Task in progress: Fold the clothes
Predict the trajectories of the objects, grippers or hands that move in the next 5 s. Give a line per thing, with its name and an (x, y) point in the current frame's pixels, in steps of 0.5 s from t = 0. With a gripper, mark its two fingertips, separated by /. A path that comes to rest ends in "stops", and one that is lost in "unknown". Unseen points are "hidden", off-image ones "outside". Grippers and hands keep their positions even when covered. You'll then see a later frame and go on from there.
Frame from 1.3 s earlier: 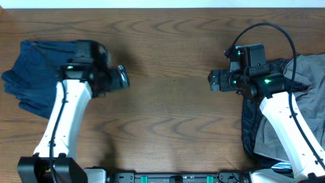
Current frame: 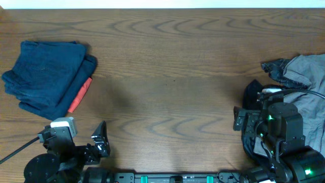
robot's left gripper: (73, 124)/(105, 122) (73, 124)/(104, 122) (73, 124)/(105, 122) (73, 124)/(105, 122) (73, 124)/(105, 122) (73, 124)/(105, 122) (71, 130)/(103, 126) (77, 121)/(105, 116) (82, 105)/(107, 102) (88, 105)/(113, 102) (88, 105)/(113, 102)
robot's right gripper: (236, 108)/(265, 109) (237, 112)/(267, 114) (238, 103)/(267, 103) (235, 100)/(265, 97) (231, 104)/(260, 100) stops

